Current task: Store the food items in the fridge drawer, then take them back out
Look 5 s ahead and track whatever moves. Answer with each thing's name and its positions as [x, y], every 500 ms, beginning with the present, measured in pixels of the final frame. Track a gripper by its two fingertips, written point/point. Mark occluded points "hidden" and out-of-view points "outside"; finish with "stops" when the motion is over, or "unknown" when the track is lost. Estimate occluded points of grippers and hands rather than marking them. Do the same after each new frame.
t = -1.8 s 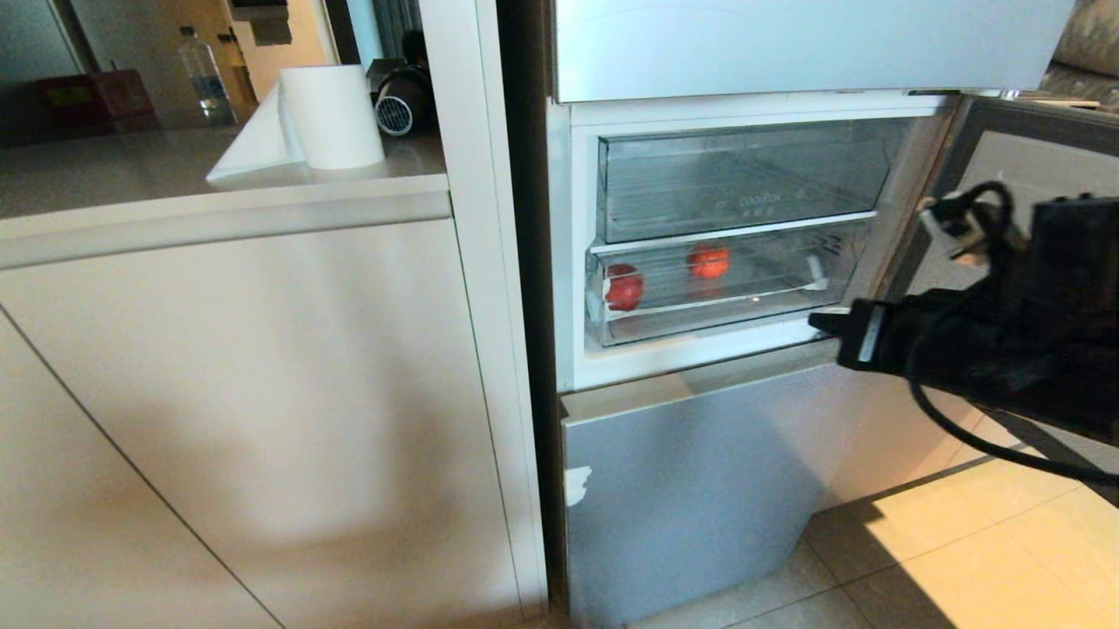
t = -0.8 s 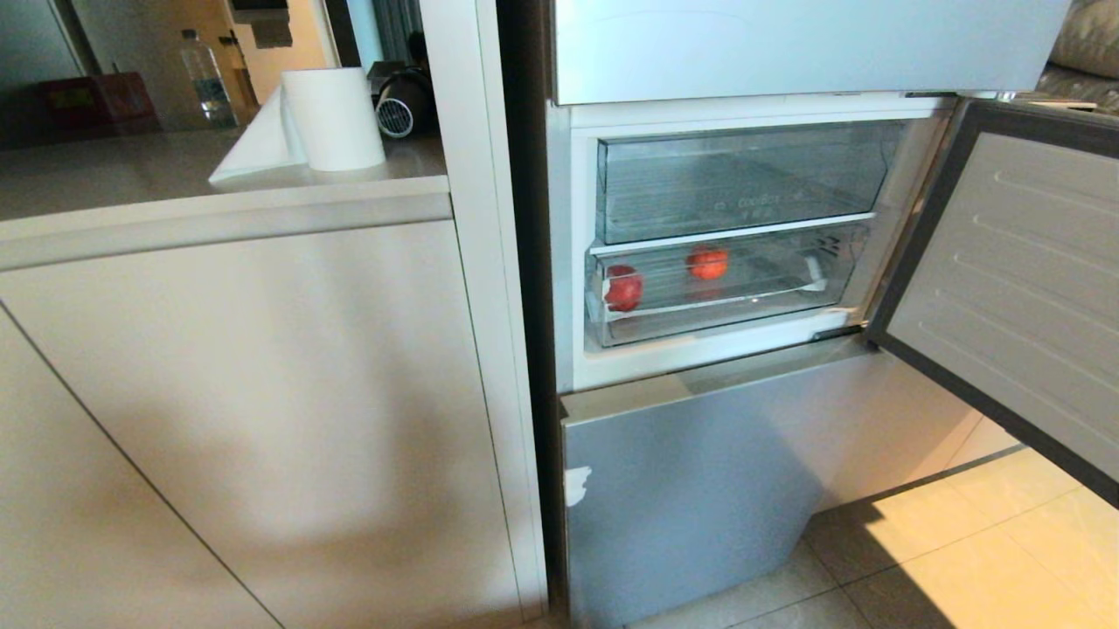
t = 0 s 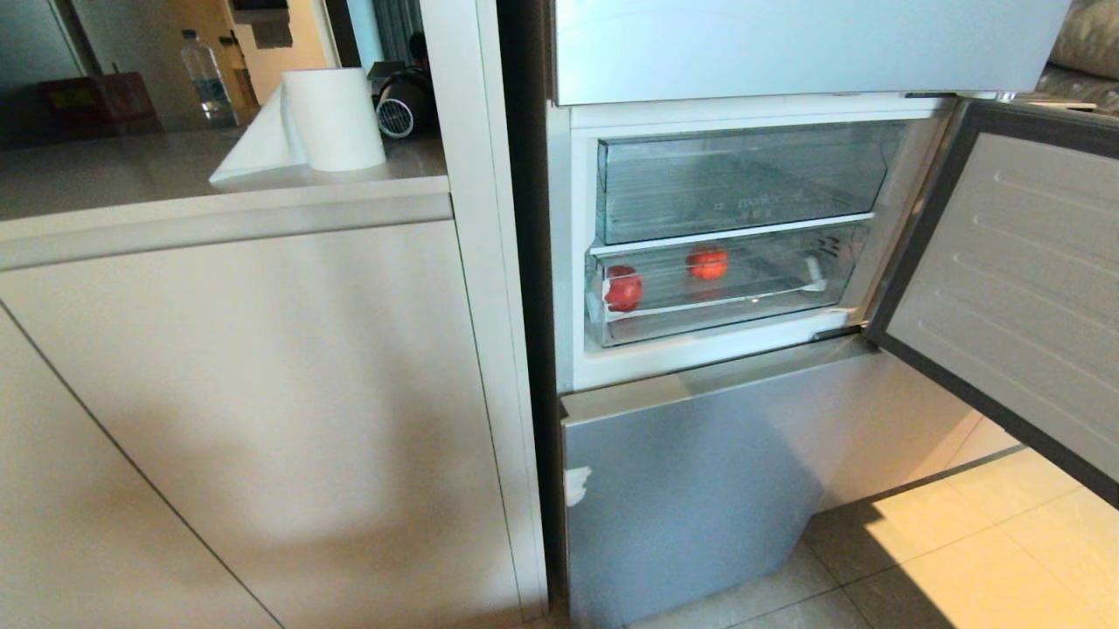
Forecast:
silver fridge door: [1035, 287] [963, 280] [915, 276] [909, 276] [909, 276] [909, 276] [909, 276] [909, 276] [910, 279] [912, 286] [913, 302]
clear plastic drawer: [727, 283] [612, 280] [537, 278] stops
red apple: [622, 288] [522, 295] [456, 300] stops
small orange pumpkin: [708, 262] [608, 261] [542, 260] stops

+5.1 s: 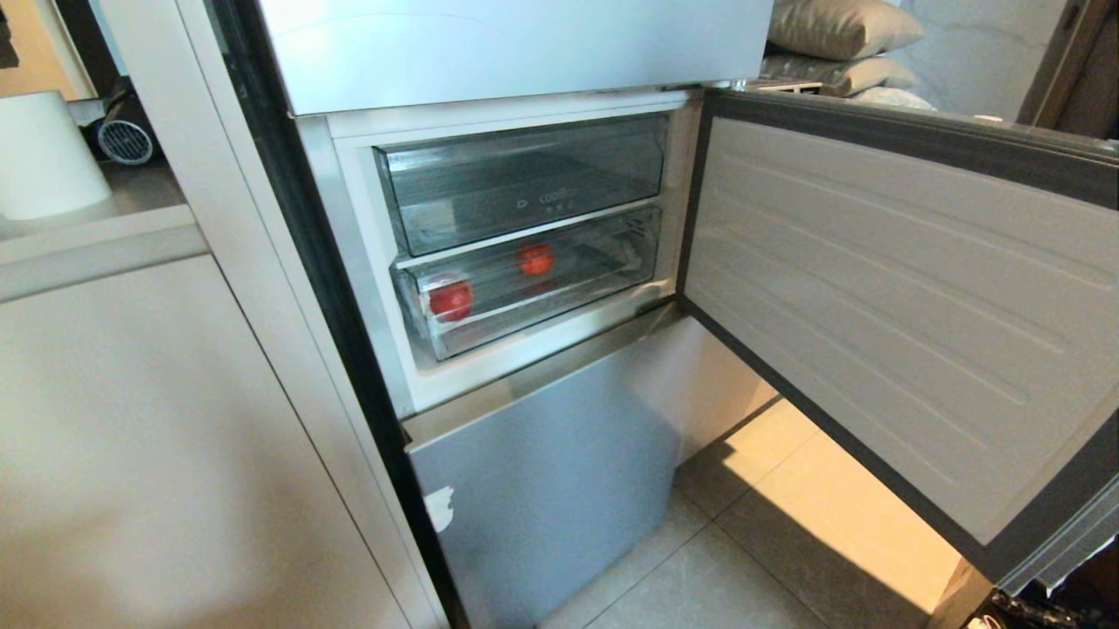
silver fridge door: [913, 304] [913, 319] [906, 327] [814, 328] [617, 300] [532, 255] stops
robot's right gripper: outside outside [1015, 274]/[1015, 276] [836, 254]/[836, 256] [644, 214]/[645, 215] [566, 229]/[566, 230] [575, 231]/[576, 232] [667, 215]/[669, 217] [975, 390]/[977, 390] [1089, 615]/[1091, 614] outside

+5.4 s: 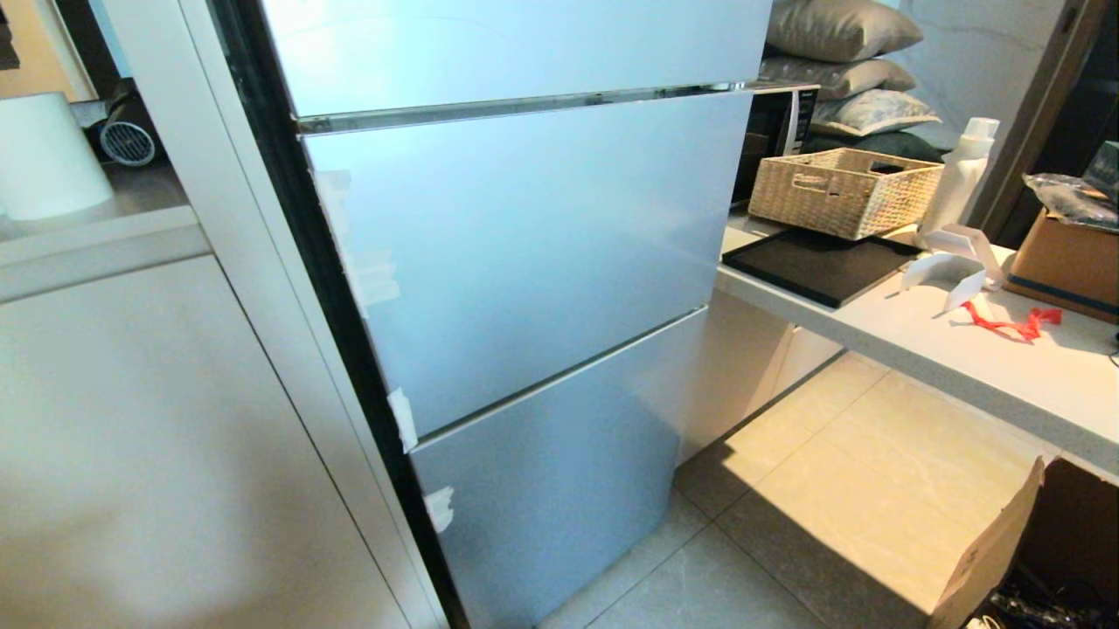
silver fridge door: [532, 255] [532, 255] [532, 255] [532, 255] [532, 255] [532, 255] [532, 255] [534, 260] [537, 265] [616, 287] [745, 319]
robot's left gripper: outside outside [33, 521]/[36, 521] [175, 246]/[176, 243] [238, 209]/[238, 206] [293, 201]/[294, 198] [319, 206]/[319, 203] [334, 224]/[334, 221] [349, 241]/[350, 238] [402, 276]/[403, 273] [457, 344]/[458, 342]

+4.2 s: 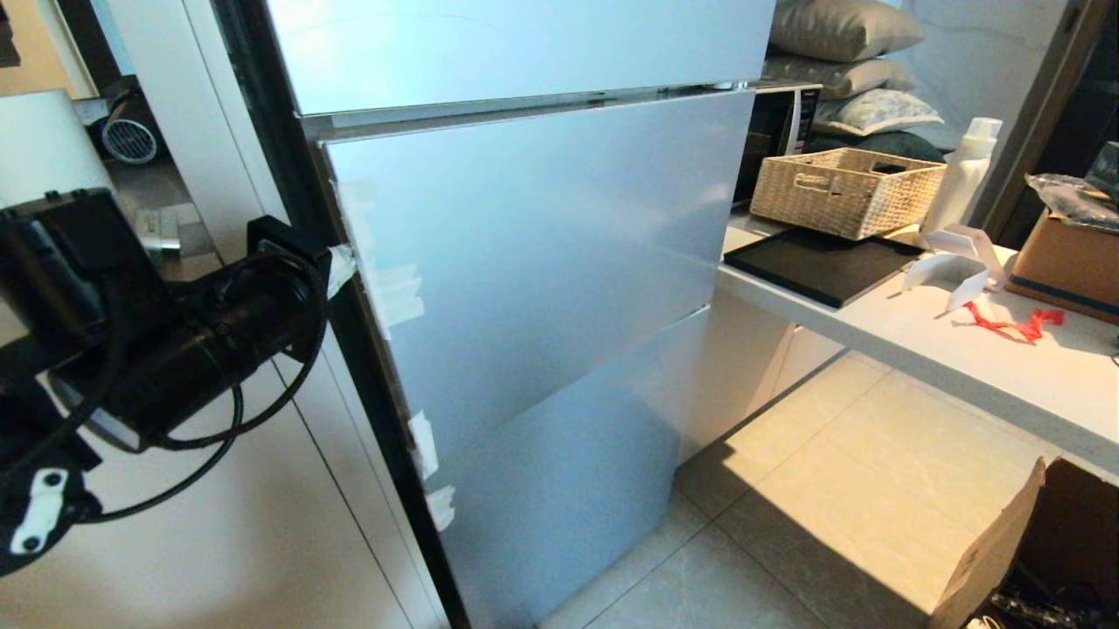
silver fridge door: [539, 267] [667, 300] [796, 332] [899, 325] [903, 304] [908, 283] [910, 278] [911, 281] [949, 285] [1005, 289] [1061, 305]
clear plastic drawer: hidden hidden [530, 278] [530, 278] [530, 278] [530, 278] [530, 278] [530, 278] [590, 280] [680, 282] [780, 288]
red apple: hidden hidden [449, 301] [449, 301] [449, 301] [449, 301] [449, 301] [449, 301] [502, 297] [582, 292] [667, 290]
small orange pumpkin: hidden hidden [535, 260] [535, 260] [535, 260] [535, 260] [535, 260] [535, 260] [588, 262] [668, 264] [756, 268]
robot's left gripper: [367, 255]/[367, 252] [430, 301]/[431, 298] [448, 352]/[449, 350] [326, 361]/[327, 360] [86, 392]/[90, 392] outside outside outside outside stops

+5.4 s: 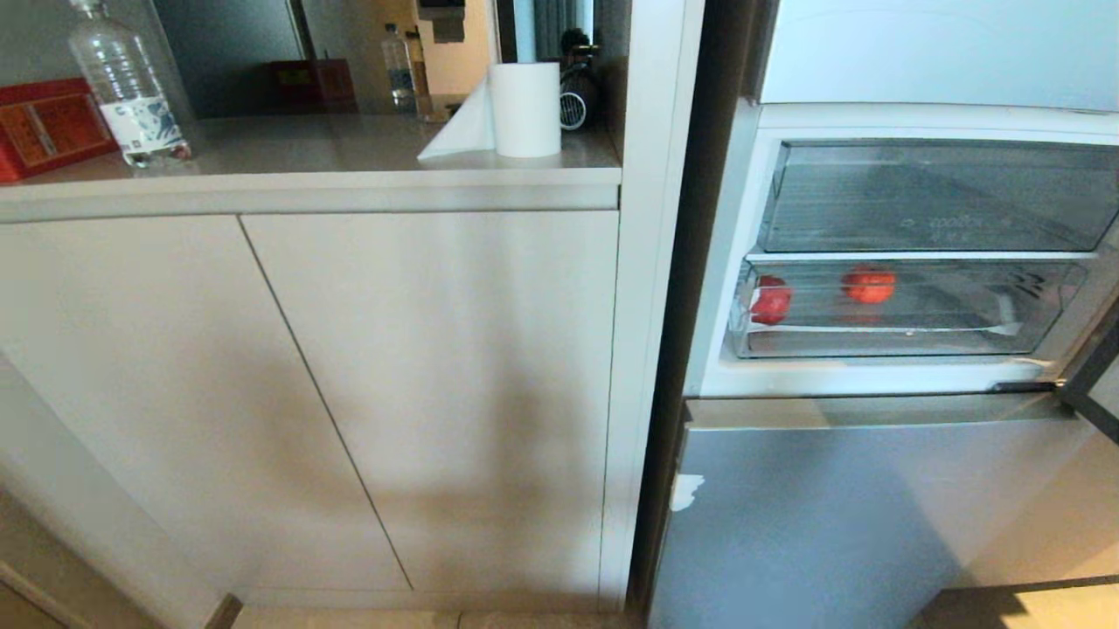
clear plastic drawer: [906, 309] [909, 309] [909, 309] [909, 309] [909, 309] [909, 309] [909, 309] [910, 310] [912, 311] [915, 312] [924, 324]
red apple: [768, 301] [771, 299] [771, 299] [771, 299] [771, 299] [771, 299] [771, 299] [772, 299] [774, 301] [777, 303] [790, 321]
robot's right gripper: outside outside [955, 426]/[1006, 424] [833, 346]/[902, 346] [780, 303]/[855, 304] [732, 289]/[811, 290] [720, 280]/[798, 281] [713, 276]/[788, 278] [721, 268]/[753, 270] [732, 272]/[735, 272] [748, 296]/[751, 296]

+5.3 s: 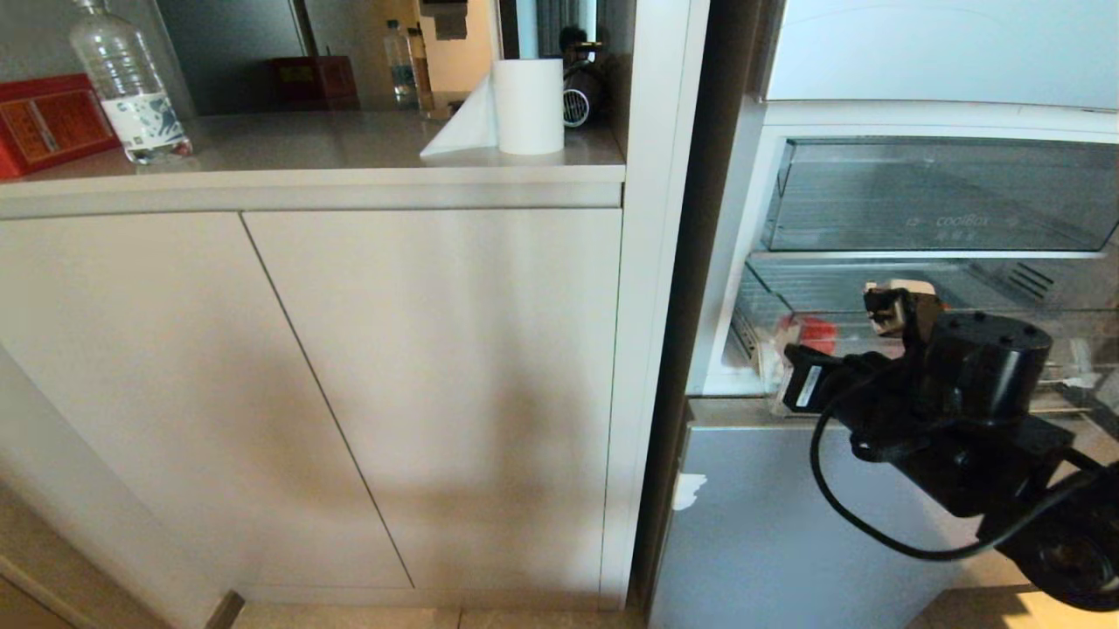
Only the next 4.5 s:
clear plastic drawer: [934, 337] [938, 346] [941, 349] [941, 349] [945, 357] [954, 371] [963, 384] stops
red apple: [806, 342] [817, 356] [822, 362] [822, 362] [831, 373] [848, 393] [865, 414] stops
small orange pumpkin: hidden [941, 339] [941, 339] [941, 339] [951, 348] [971, 364] [991, 380] stops
robot's right gripper: [763, 330]/[766, 330] [800, 370]/[847, 370] [903, 296]/[980, 302] [914, 263]/[916, 263] [855, 272]/[857, 272] [875, 328]/[877, 328] [936, 327]/[938, 327] [950, 314]/[993, 317] [935, 321]/[1012, 327] [915, 330]/[1002, 337]

